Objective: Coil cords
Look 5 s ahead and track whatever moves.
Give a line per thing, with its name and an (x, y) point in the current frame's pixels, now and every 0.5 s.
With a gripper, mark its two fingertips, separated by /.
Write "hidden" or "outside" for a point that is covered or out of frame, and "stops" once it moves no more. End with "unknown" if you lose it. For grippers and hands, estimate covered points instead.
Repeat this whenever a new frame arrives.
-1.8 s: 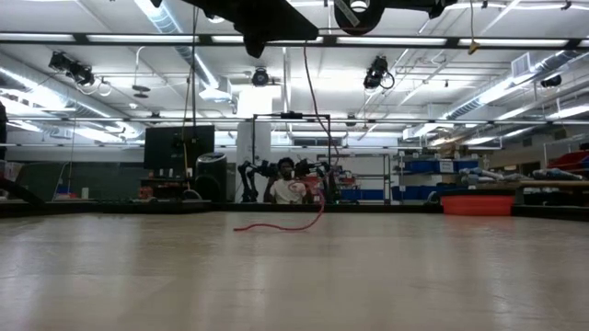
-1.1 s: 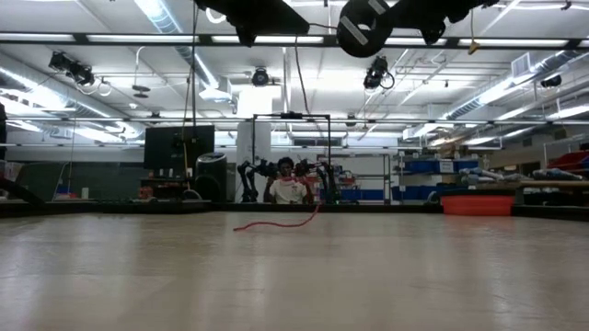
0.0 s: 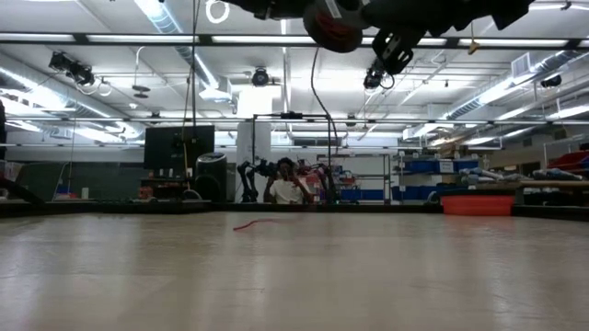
black wire spool: (337, 17) hidden hidden hidden hidden hidden hidden hidden (365, 21) (362, 22) (360, 18)
red cord: (321, 153) (324, 142) (325, 131) (328, 121) (347, 114) (315, 102) (278, 100) (241, 97) (269, 78) (289, 70) (304, 70)
robot's left gripper: (339, 10)/(339, 10) (339, 8)/(340, 7) outside outside outside (360, 2)/(360, 2) (356, 5)/(356, 5) (320, 15)/(320, 15) (324, 7)/(324, 7) (331, 17)/(333, 18) outside
robot's right gripper: (366, 17)/(366, 18) outside outside outside outside outside outside outside (394, 17)/(394, 17) (386, 31)/(386, 31) (387, 10)/(387, 10)

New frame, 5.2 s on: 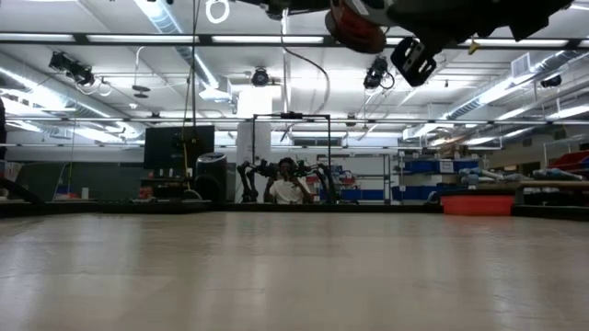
red cord: (311, 70) (309, 60) (306, 50) (308, 48) (309, 52) (304, 63) (296, 70) (293, 61) (327, 81) (400, 152) (402, 148)
robot's left gripper: (348, 1)/(351, 0) (352, 7)/(355, 3) (353, 12)/(356, 7) (353, 33)/(356, 28) (355, 36)/(355, 35) (356, 36)/(357, 34) (344, 60)/(346, 54) (336, 38)/(337, 32) (317, 22)/(318, 16) outside outside
robot's right gripper: (391, 16)/(391, 16) (394, 1)/(394, 1) outside outside outside outside outside outside outside outside outside

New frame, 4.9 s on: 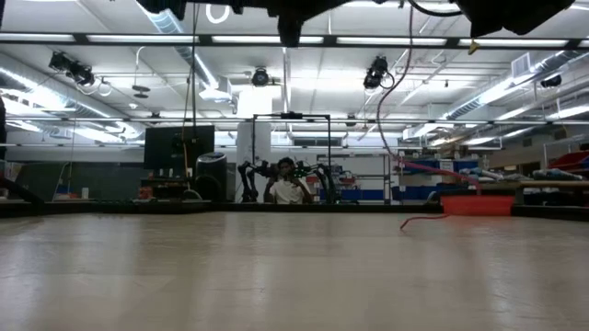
black wire spool: hidden hidden hidden hidden hidden (357, 34) (359, 39) (362, 47) (361, 43) (356, 26) (355, 24)
red cord: (410, 152) (371, 131) (360, 131) (350, 131) (332, 142) (315, 152) (306, 158) (301, 161) (301, 160) (308, 153) (314, 150)
robot's left gripper: outside (387, 10)/outside (389, 21)/(389, 20) (359, 3)/(359, 3) (328, 4)/(328, 4) (321, 28)/(323, 25) (328, 35)/(331, 32) (333, 43)/(336, 38) (334, 46)/(337, 41) (337, 38)/(338, 37) (338, 32)/(338, 32)
robot's right gripper: outside outside outside outside outside (379, 18)/(379, 18) (389, 38)/(389, 39) (387, 64)/(387, 64) (380, 48)/(380, 48) (375, 26)/(372, 30) (394, 56)/(393, 60)

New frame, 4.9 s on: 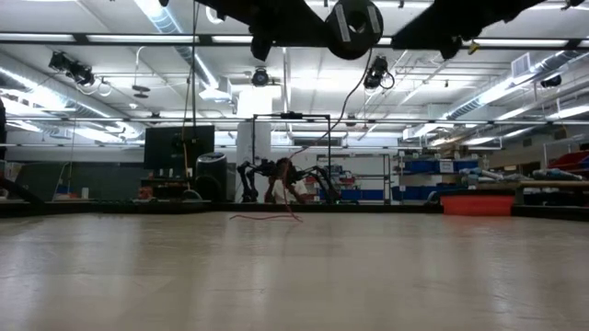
black wire spool: (354, 28) (356, 7) (354, 2) (352, 11) (350, 26) (348, 48) (351, 51) (353, 53) (357, 52) (366, 39) (370, 29)
red cord: (308, 153) (338, 140) (345, 137) (343, 140) (338, 146) (358, 130) (409, 117) (431, 125) (440, 133) (433, 125) (439, 117)
robot's left gripper: (335, 39)/(335, 39) (343, 11)/(343, 11) outside (333, 17)/(333, 17) (337, 39)/(337, 39) (334, 61)/(334, 61) (329, 65)/(329, 65) (337, 53)/(337, 53) (336, 54)/(336, 54) (346, 42)/(346, 42) (351, 33)/(351, 33)
robot's right gripper: (393, 38)/(392, 43) (370, 77)/(372, 80) (356, 78)/(357, 79) (347, 76)/(347, 77) (327, 51)/(327, 51) (332, 21)/(332, 21) (366, 26)/(366, 26) (395, 57)/(394, 58) (404, 88)/(402, 89) (424, 94)/(423, 98) (413, 95)/(413, 100)

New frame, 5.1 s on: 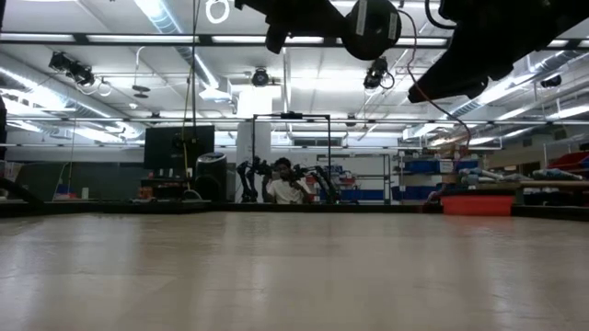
black wire spool: (371, 28) (372, 27) (372, 25) (377, 23) (386, 20) (391, 16) (392, 13) (393, 10) (394, 7) stops
red cord: (441, 115) (444, 112) (447, 110) (443, 115) (428, 133) (429, 125) (440, 101) (452, 77) (452, 79) (449, 87) (455, 90)
robot's left gripper: (351, 32)/(351, 32) (349, 37)/(349, 37) (352, 30)/(352, 30) (353, 28)/(353, 28) (370, 14)/(370, 14) (386, 30)/(386, 30) (377, 35)/(377, 35) (374, 14)/(374, 14) (373, 12)/(373, 12) (376, 2)/(376, 2) (374, 5)/(374, 5)
robot's right gripper: (410, 95)/(410, 100) (421, 90)/(421, 93) (418, 68)/(417, 74) (409, 72)/(408, 75) (388, 101)/(388, 101) (388, 81)/(388, 84) (432, 56)/(429, 64) (430, 20)/(425, 29) (432, 12)/(427, 21) outside outside

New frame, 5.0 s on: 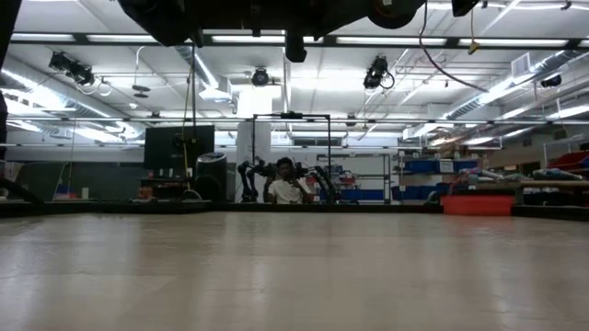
black wire spool: (394, 5) (390, 7) (390, 2) hidden hidden hidden (374, 0) (364, 18) (370, 18) (375, 17) (357, 18)
red cord: (455, 90) (433, 110) (447, 83) (421, 86) (394, 88) (359, 71) (333, 46) (329, 48) (299, 59) (292, 39) hidden
robot's left gripper: (374, 5)/(374, 5) (372, 7)/(373, 6) (367, 13)/outside (370, 30)/(380, 9) (364, 39)/(375, 19) (365, 42)/(365, 42) (328, 6)/(328, 6) outside (346, 4)/(350, 4) outside (357, 3)/outside
robot's right gripper: outside outside outside outside outside outside outside (381, 3)/(381, 3) (387, 2)/(387, 2) (394, 3)/(394, 3) (382, 2)/(382, 2)

